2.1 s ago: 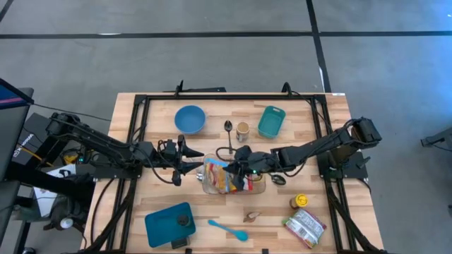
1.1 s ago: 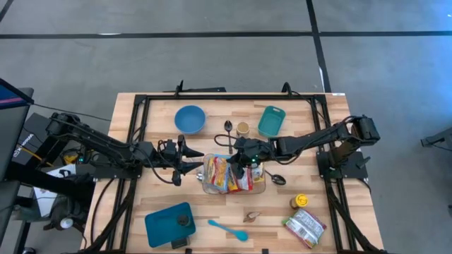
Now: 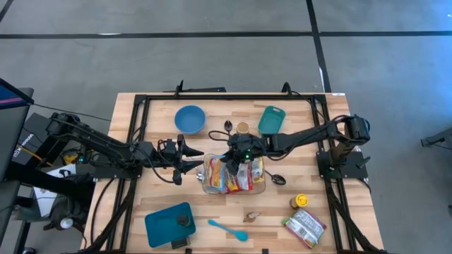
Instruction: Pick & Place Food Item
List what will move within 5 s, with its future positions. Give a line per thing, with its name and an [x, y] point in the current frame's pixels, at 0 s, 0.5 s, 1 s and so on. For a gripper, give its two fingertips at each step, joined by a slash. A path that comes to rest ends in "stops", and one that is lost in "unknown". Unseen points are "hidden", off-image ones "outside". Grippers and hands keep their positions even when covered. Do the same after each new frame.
robot's left gripper: [205, 154]/[204, 162] [205, 154]/[204, 162] [205, 154]/[204, 161] [205, 154]/[204, 161] [205, 154]/[204, 161] [205, 154]/[204, 162] [203, 162]/[202, 170] [199, 172]/[198, 181] [192, 180]/[190, 189] [189, 179]/[189, 188] [192, 183]/[190, 192]
robot's right gripper: [221, 159]/[223, 156] [225, 156]/[227, 152] [227, 163]/[227, 161] [223, 157]/[223, 157] [223, 160]/[223, 160] [225, 157]/[225, 157] [238, 160]/[238, 160] [240, 163]/[240, 163] [232, 164]/[232, 164] [228, 153]/[228, 153] [214, 169]/[214, 169]

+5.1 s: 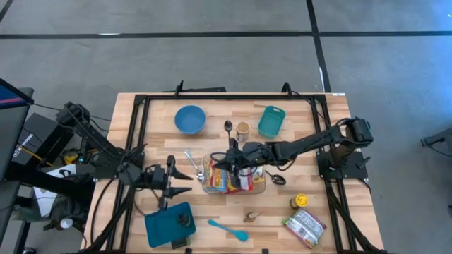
robot's left gripper: [194, 179]/[192, 188] [197, 170]/[197, 179] [198, 166]/[199, 174] [198, 165]/[199, 173] [201, 151]/[202, 159] stops
robot's right gripper: [214, 166]/[214, 166] [219, 154]/[219, 154] [228, 155]/[228, 155] [249, 136]/[249, 136] [254, 128]/[254, 128] [253, 132]/[255, 129] [248, 131]/[255, 123] [245, 134]/[252, 126] [239, 136]/[245, 127] stops

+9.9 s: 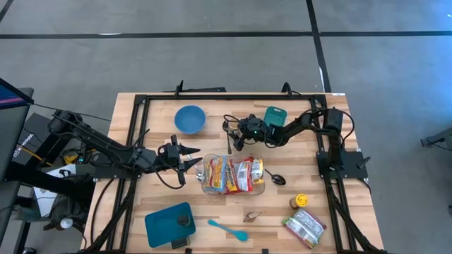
jar with tan lid: [233, 128] [233, 128] [233, 128] [235, 127] [237, 126] [239, 126] [238, 135] [237, 145] [237, 152] stops
robot's left gripper: [201, 151]/[203, 158] [201, 151]/[203, 158] [201, 151]/[203, 158] [201, 150]/[203, 158] [201, 151]/[203, 158] [201, 151]/[203, 158] [201, 152]/[203, 160] [202, 156]/[203, 165] [203, 152]/[203, 172] [202, 147]/[203, 167] [216, 145]/[219, 164]
robot's right gripper: [228, 134]/[234, 125] [229, 134]/[234, 125] [229, 134]/[234, 125] [229, 133]/[235, 125] [232, 127]/[237, 118] [232, 135]/[236, 124] [230, 156]/[233, 143] [230, 162]/[232, 149] stops

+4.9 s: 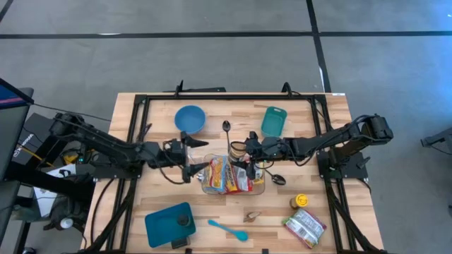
robot's left gripper: [210, 144]/[212, 163] [225, 146]/[228, 165] [228, 145]/[230, 164] [235, 148]/[237, 167] [240, 147]/[242, 165] [242, 148]/[244, 166] [244, 149]/[246, 166] stops

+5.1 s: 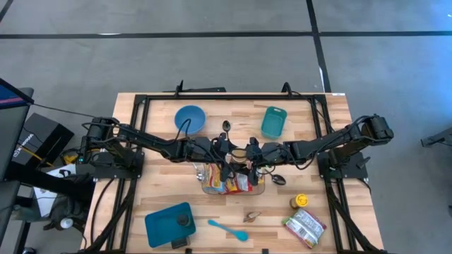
jar with tan lid: [239, 157] [239, 157] [238, 157] [235, 154] [226, 150] [212, 154] [198, 162] [187, 174] [178, 185] [169, 196] [164, 203]
robot's left gripper: [245, 151]/[246, 164] [245, 151]/[246, 164] [245, 151]/[246, 164] [242, 149]/[244, 162] [233, 141]/[235, 154] [219, 143]/[221, 158] [202, 152]/[206, 166] [188, 166]/[191, 181] [178, 179]/[180, 195] [174, 190]/[174, 205] [171, 199]/[170, 213]
robot's right gripper: [233, 170]/[234, 157] [233, 170]/[234, 157] [233, 171]/[234, 156] [233, 168]/[235, 152] [234, 168]/[235, 153] [234, 167]/[235, 153] [233, 166]/[234, 152] [233, 164]/[234, 151] [231, 162]/[233, 149] [231, 157]/[233, 145] [231, 151]/[234, 139]

